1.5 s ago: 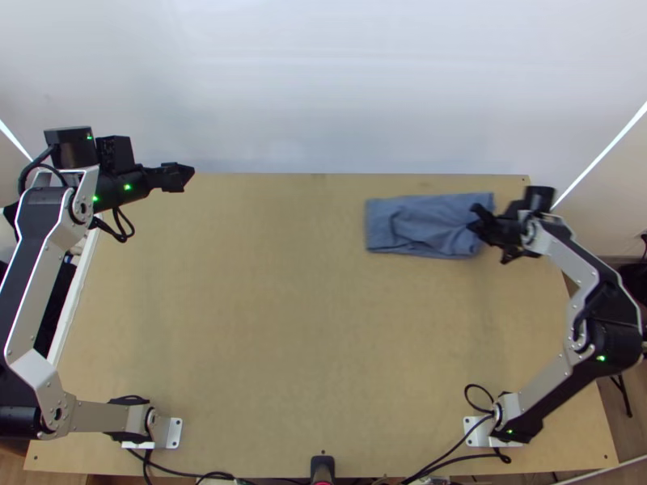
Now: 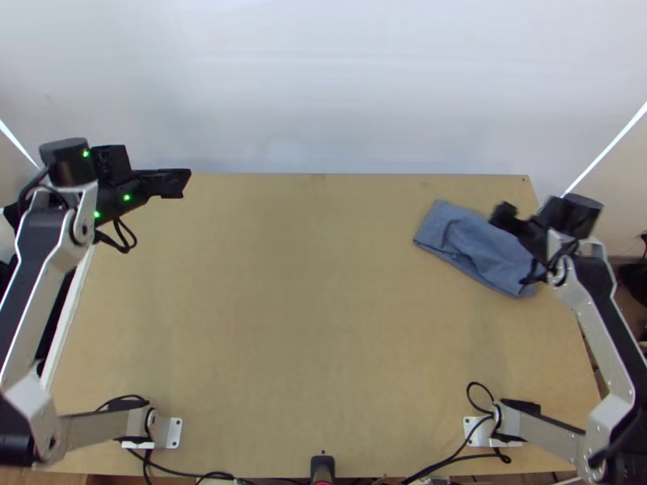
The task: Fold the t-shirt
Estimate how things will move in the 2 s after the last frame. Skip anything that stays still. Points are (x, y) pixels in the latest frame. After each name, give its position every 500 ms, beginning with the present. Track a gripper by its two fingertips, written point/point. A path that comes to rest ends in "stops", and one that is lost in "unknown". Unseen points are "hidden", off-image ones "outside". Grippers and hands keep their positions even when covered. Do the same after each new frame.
robot's left gripper: (161, 172)/(194, 172) (88, 197)/(135, 196) (72, 267)/(121, 264) (109, 286)/(149, 281) (118, 294)/(158, 291)
robot's right gripper: (490, 204)/(522, 219) (501, 195)/(549, 195) (495, 263)/(543, 254) (455, 291)/(494, 283) (455, 295)/(494, 290)

